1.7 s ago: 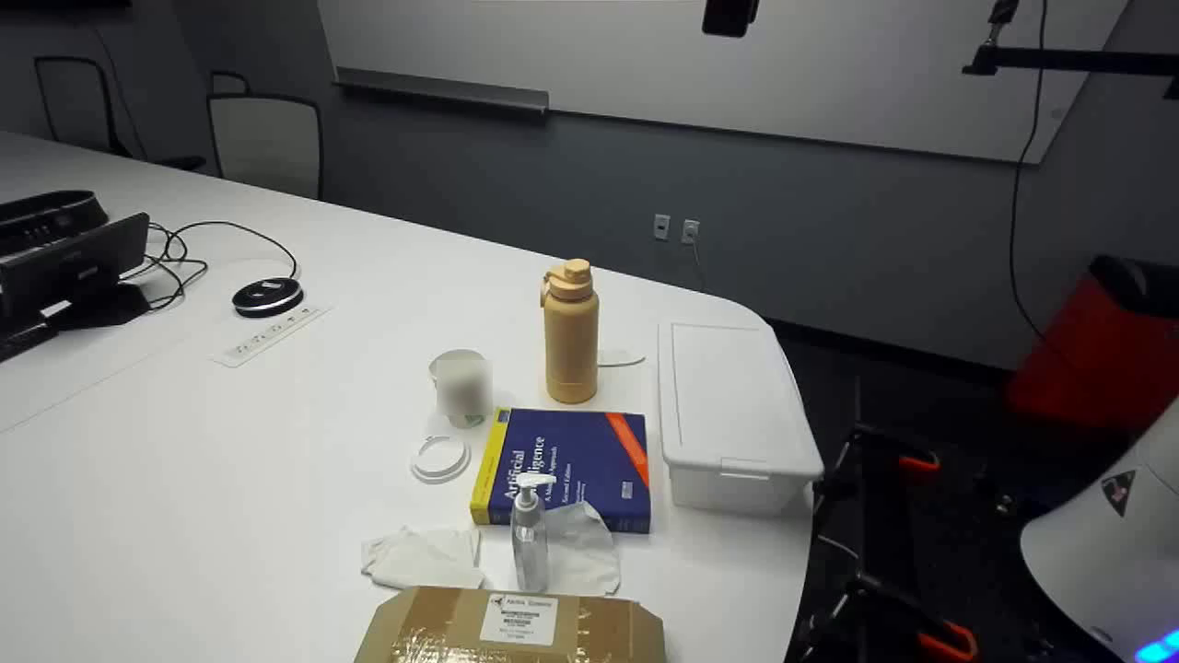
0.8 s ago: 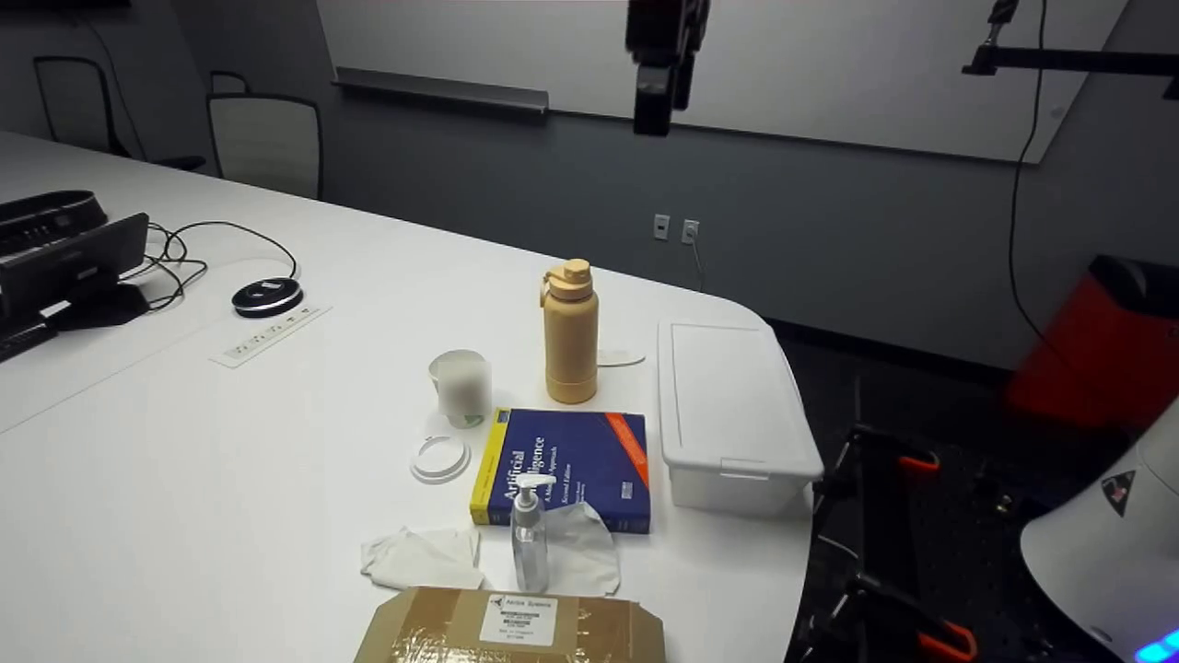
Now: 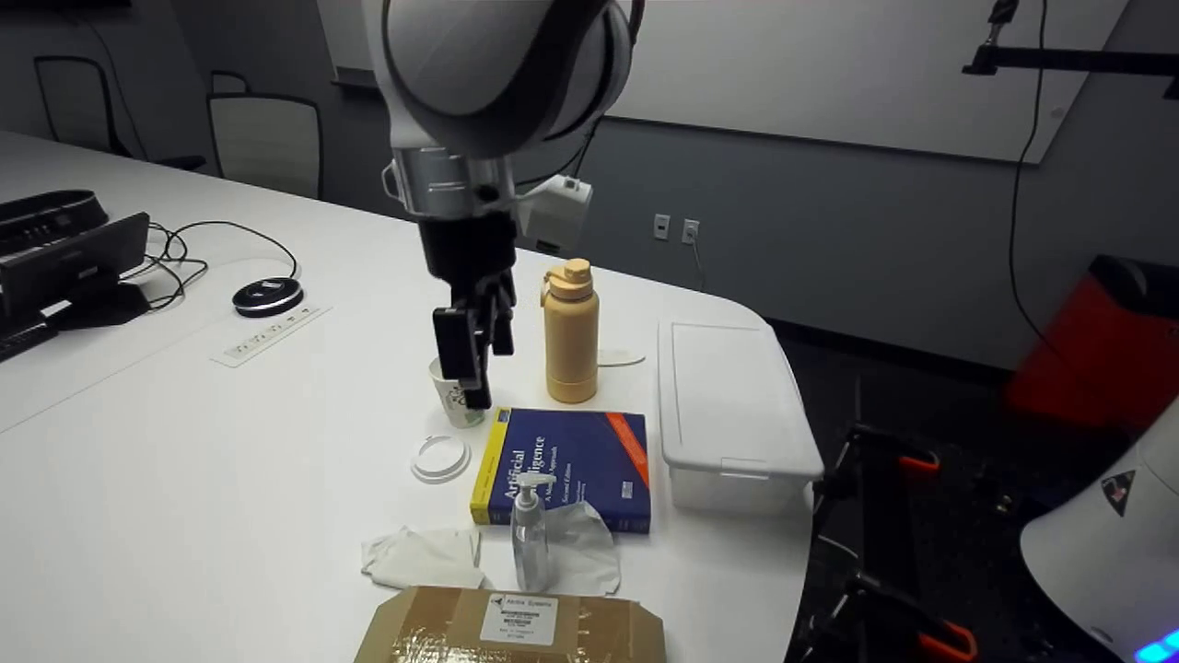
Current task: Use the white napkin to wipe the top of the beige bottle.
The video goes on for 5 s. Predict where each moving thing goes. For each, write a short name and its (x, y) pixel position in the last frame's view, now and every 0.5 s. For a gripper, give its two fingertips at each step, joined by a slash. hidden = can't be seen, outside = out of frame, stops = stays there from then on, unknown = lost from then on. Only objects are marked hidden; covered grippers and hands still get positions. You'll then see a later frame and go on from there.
brown cardboard box: (510, 637) (510, 637) (510, 637) (510, 637) (510, 637) (510, 637) (499, 631) (470, 636) (437, 641) stops
gripper: (502, 353)/(481, 401) (449, 422)/(424, 474) (440, 448)/(413, 496) (448, 459)/(422, 508) (445, 496)/(421, 550) (443, 525)/(423, 582) (432, 529)/(411, 587) (431, 516)/(408, 572) (435, 508)/(411, 560) (441, 499)/(414, 548) (448, 510)/(423, 559)

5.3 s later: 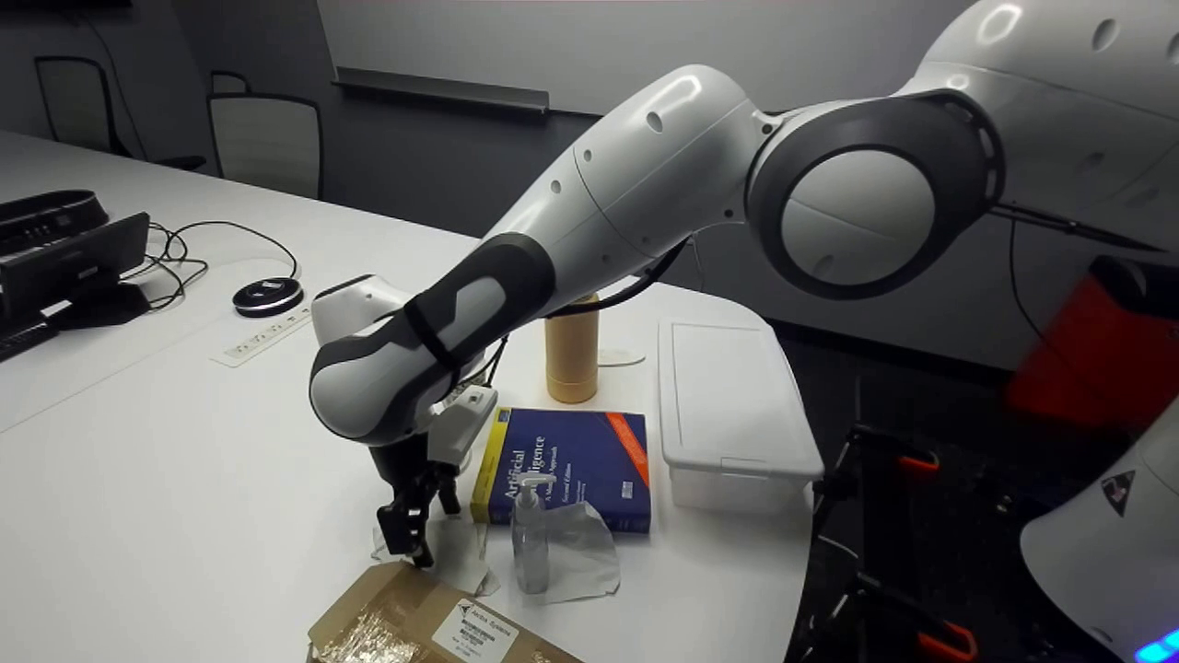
white napkin: (435, 554) (437, 554) (438, 556) (415, 512) (391, 467) (429, 401) (509, 320) (555, 310) (557, 310) (565, 287) (575, 270)
gripper: (451, 513)/(427, 562) (448, 529)/(438, 552) (442, 544)/(442, 546) (422, 537)/(421, 539) (375, 476)/(374, 477) (413, 370)/(412, 371) (506, 307)/(504, 307) (553, 296)/(552, 297) (555, 298)/(553, 298) (563, 269)/(562, 270) (573, 251)/(572, 252)

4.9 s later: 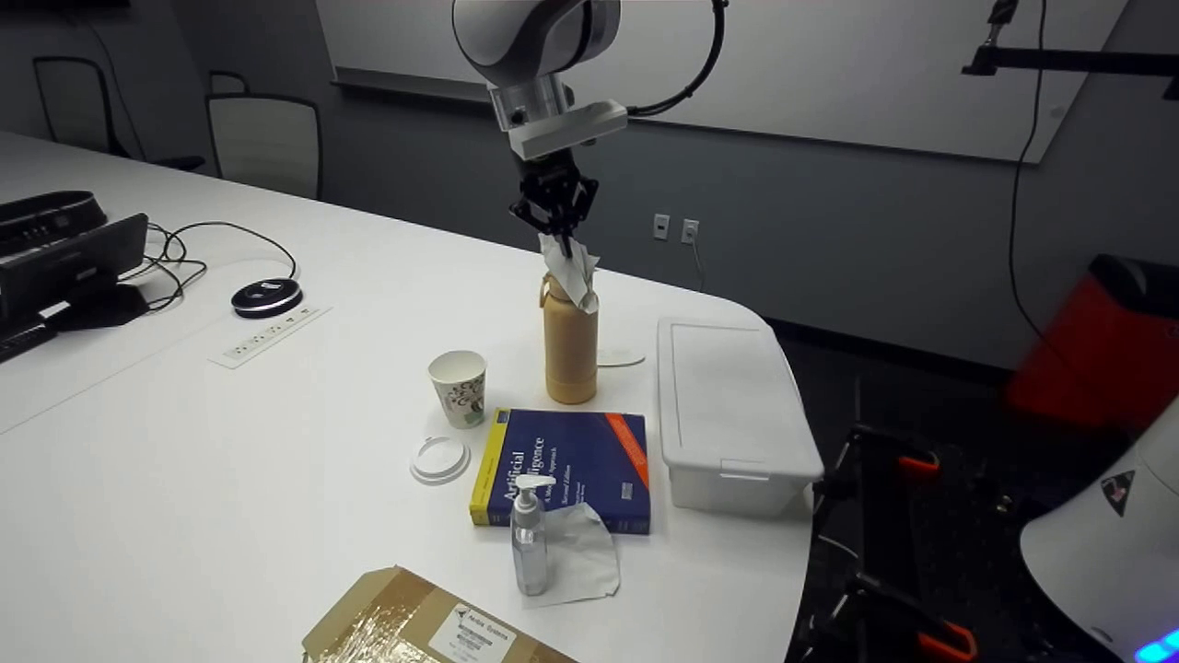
white napkin: (571, 271) (585, 267) (601, 269) (597, 264) (581, 254) (571, 258) (572, 264) (577, 265) (570, 268) (559, 272) (556, 273)
gripper: (569, 254)/(568, 255) (587, 251)/(586, 252) (606, 257)/(604, 258) (608, 253)/(607, 253) (586, 239)/(584, 239) (571, 251)/(569, 251) (572, 255)/(571, 255) (584, 249)/(582, 249) (580, 270)/(578, 271) (563, 267)/(561, 268) (560, 256)/(558, 256)

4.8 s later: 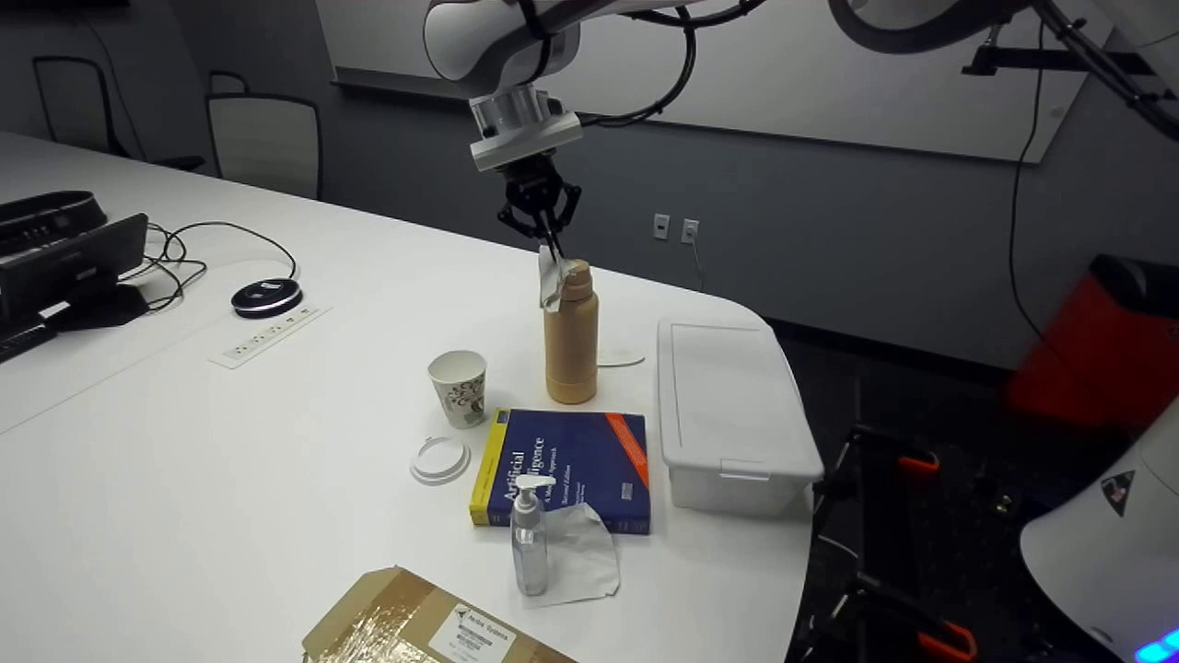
white napkin: (553, 274) (560, 271) (568, 267) (574, 264) (558, 267) (552, 269) (550, 268) (559, 259) (581, 249) (597, 247) (610, 253)
gripper: (558, 257)/(556, 258) (564, 255)/(563, 255) (574, 256)/(572, 257) (584, 251)/(582, 251) (569, 259)/(567, 259) (563, 262)/(561, 262) (560, 258)/(559, 258) (571, 250)/(570, 250) (594, 245)/(593, 246) (608, 249)/(607, 249) (619, 248)/(618, 249)

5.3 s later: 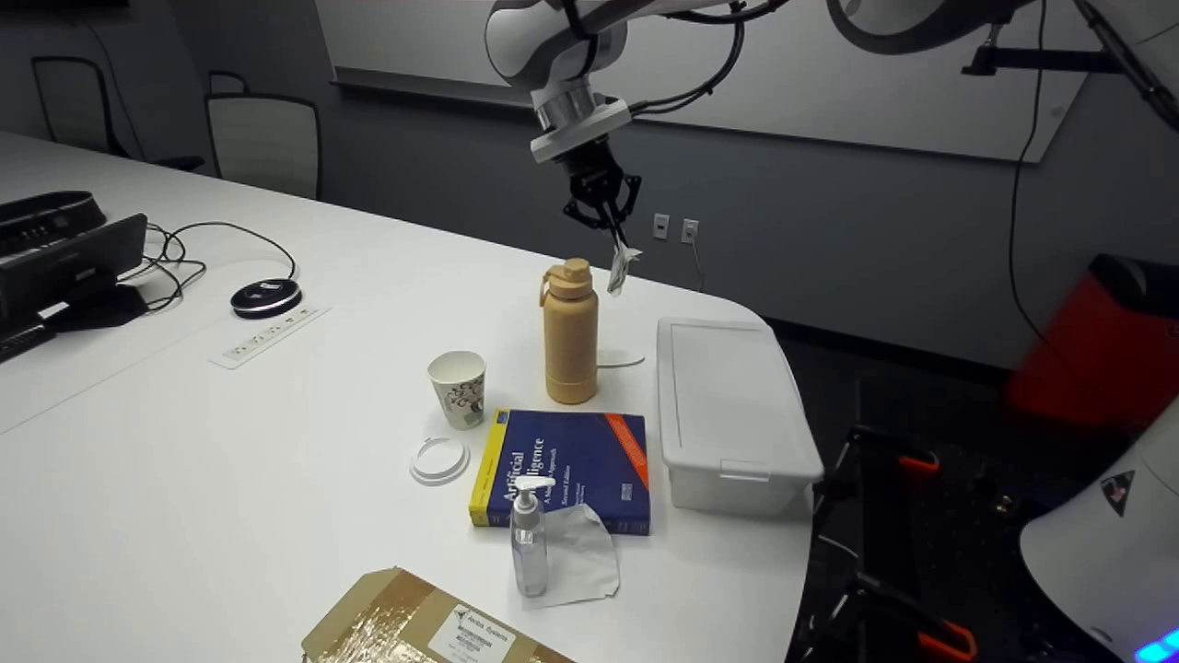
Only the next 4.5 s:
white napkin: (621, 263) (605, 267) (591, 267) (589, 253) (575, 229) (508, 249) (432, 346) (431, 411) (442, 470) (451, 518)
gripper: (623, 248)/(621, 248) (607, 251)/(605, 251) (586, 252)/(584, 252) (578, 242)/(576, 243) (577, 215)/(576, 215) (510, 233)/(508, 234) (433, 329)/(431, 330) (421, 435)/(420, 436) (445, 483)/(441, 486) (445, 456)/(412, 482)

